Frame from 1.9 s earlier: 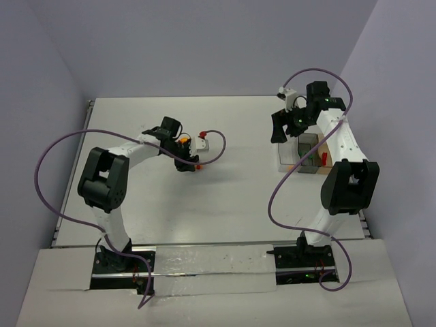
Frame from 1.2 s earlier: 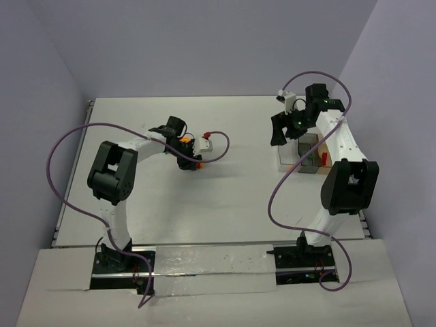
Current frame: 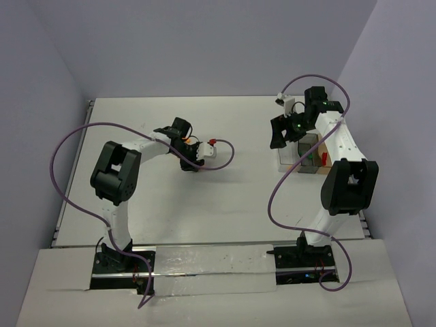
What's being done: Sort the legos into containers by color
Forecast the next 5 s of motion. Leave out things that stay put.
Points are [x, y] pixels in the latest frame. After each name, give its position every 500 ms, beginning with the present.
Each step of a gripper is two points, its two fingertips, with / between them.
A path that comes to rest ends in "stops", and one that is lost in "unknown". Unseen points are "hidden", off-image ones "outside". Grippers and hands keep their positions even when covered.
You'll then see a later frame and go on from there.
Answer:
long green lego: hidden hidden hidden hidden hidden hidden hidden [232, 160] [232, 159] [229, 155] [225, 150]
small red lego: [199, 168] [201, 168] [210, 168] [218, 169] [222, 170] [222, 169] [225, 169] [231, 167] [234, 165] [231, 162] [227, 158]
small orange lego: [202, 166] [204, 166] [213, 166] [221, 167] [224, 168] [225, 168] [227, 167] [233, 165] [236, 164] [233, 161] [229, 156]
robot's left gripper: [199, 162]/[198, 171] [199, 165]/[199, 169] [203, 167]/[204, 170] [218, 170]/[218, 173] [219, 167]/[219, 171] [219, 167]/[220, 170] [219, 168]/[219, 171] [212, 178]/[213, 181] [210, 181]/[214, 189] [208, 154]/[212, 158] [215, 156]/[215, 156]
robot's right gripper: [271, 147]/[284, 140] [270, 147]/[283, 140] [252, 155]/[262, 154] [226, 162]/[232, 164] [224, 166]/[228, 168] [224, 168]/[225, 169] [225, 167]/[226, 168] [235, 164]/[236, 165] [235, 163]/[236, 164] [236, 160]/[236, 160] [229, 155]/[230, 155]

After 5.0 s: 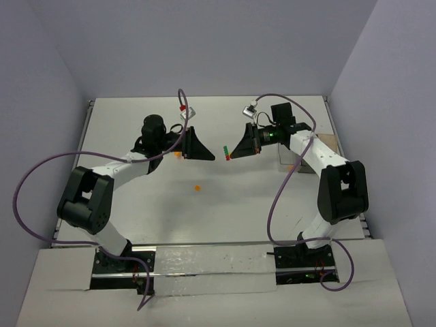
long green lego: [225, 151] [221, 149] [220, 149] [219, 149] [219, 150] [210, 154] [207, 155] [206, 157] [209, 162] [211, 167] [214, 169]
small orange lego: [230, 156] [226, 154] [224, 154] [223, 155] [223, 155] [236, 149] hidden hidden hidden [288, 161] [288, 161]
robot's left gripper: [214, 157]/[215, 157] [218, 156]/[218, 156] [219, 156]/[220, 156] [220, 154]/[221, 154] [221, 155]/[221, 155] [212, 160]/[212, 160] [208, 161]/[209, 162] [206, 160]/[207, 161] [206, 163]/[207, 164] [213, 173]/[213, 173] [215, 175]/[216, 176]
robot's right gripper: [230, 156]/[230, 156] [226, 154]/[226, 154] [223, 155]/[223, 155] [223, 155]/[223, 155] [222, 155]/[223, 155] [233, 151]/[233, 151] [265, 148]/[267, 148] [287, 148]/[290, 148] [282, 149]/[292, 149] [234, 152]/[237, 149] [217, 165]/[219, 162]

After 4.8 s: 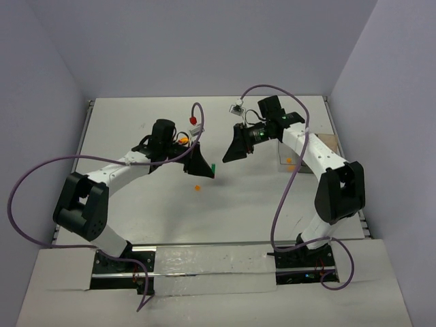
long green lego: [213, 168] [215, 170] [232, 163] [258, 151] [283, 146] [313, 150] [308, 154] [308, 154] hidden hidden hidden
robot's left gripper: [214, 174]/[214, 175] [216, 176]/[216, 177] [217, 175]/[217, 176] [216, 176]/[216, 177] [216, 173]/[216, 174] [215, 167]/[216, 167] [208, 155]/[209, 155] [205, 151]/[206, 149] [201, 150]/[201, 148] stops
robot's right gripper: [222, 160]/[224, 157] [215, 168]/[216, 165] [214, 168]/[215, 167] [230, 157]/[231, 156] [302, 137]/[304, 137] [312, 146]/[315, 146] [292, 140]/[303, 139] [226, 137]/[232, 131] [206, 148]/[214, 143] [199, 155]/[206, 149] [199, 153]/[204, 150]

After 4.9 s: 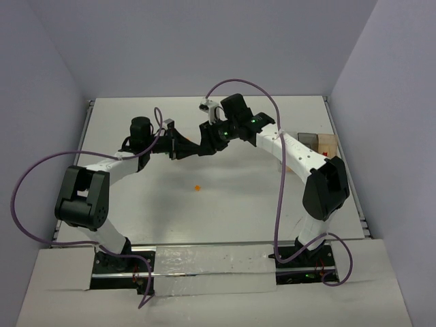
small red lego: hidden hidden [199, 146] [249, 142] hidden [326, 154] [326, 154] hidden hidden hidden [326, 154]
robot's left gripper: [200, 150]/[200, 147] [200, 149]/[200, 146] [199, 154]/[200, 142] [182, 144]/[191, 131] [172, 129]/[191, 129] [171, 133]/[190, 136] [171, 136]/[189, 139] [146, 132]/[161, 127] [141, 132]/[155, 126] stops
robot's right gripper: [199, 153]/[204, 150] [199, 152]/[202, 150] [199, 150]/[200, 149] [242, 148]/[244, 148] [325, 154]/[326, 154] [329, 157]/[334, 156] [316, 148]/[324, 146] [222, 171]/[227, 164] [199, 189]/[205, 181] [195, 190]/[201, 182] [198, 187]/[199, 186]

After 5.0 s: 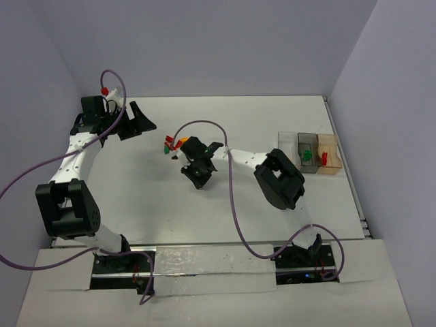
robot's left gripper: [142, 132]/[156, 126] [151, 135]/[165, 131] [164, 139]/[180, 140] [158, 139]/[176, 140] [157, 143]/[171, 144] [163, 120]/[171, 127] [167, 131]/[170, 140] [168, 133]/[171, 142] [171, 138]/[172, 143] [171, 139]/[172, 142] [171, 129]/[172, 131]
robot's right gripper: [198, 187]/[199, 186] [228, 161]/[230, 159] [282, 143]/[284, 142] [284, 150]/[290, 148] [281, 151]/[292, 147] [278, 150]/[290, 146] [278, 150]/[289, 147] [276, 151]/[291, 147] [276, 151]/[291, 147] [275, 151]/[290, 147] [270, 150]/[286, 145]

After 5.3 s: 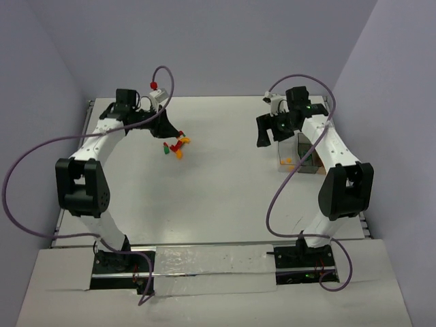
joined red and orange lego: [180, 134] [196, 143] [206, 146] [207, 146] [208, 146] [204, 144] [204, 140] [212, 140] [219, 139] stops
small green lego: [183, 135] [200, 140] [210, 144] [212, 144] [212, 144] hidden hidden hidden [306, 157] hidden hidden
robot's left gripper: [179, 133]/[180, 134] [195, 142]/[196, 140] [204, 145]/[205, 143] [207, 145]/[208, 143] [208, 146]/[209, 143] [201, 142]/[203, 139] [205, 138]/[207, 137] [217, 136]/[219, 135] [217, 136]/[219, 135] [217, 133]/[218, 131] [219, 131]/[219, 128]
robot's right gripper: [258, 145]/[273, 139] [227, 144]/[239, 135] [211, 146]/[220, 140] [211, 145]/[215, 143] [213, 144]/[213, 144] [221, 147]/[221, 147] [289, 140]/[289, 140] [313, 153]/[313, 153] [300, 144]/[311, 142] [228, 138]/[235, 133] [215, 139]/[222, 136]

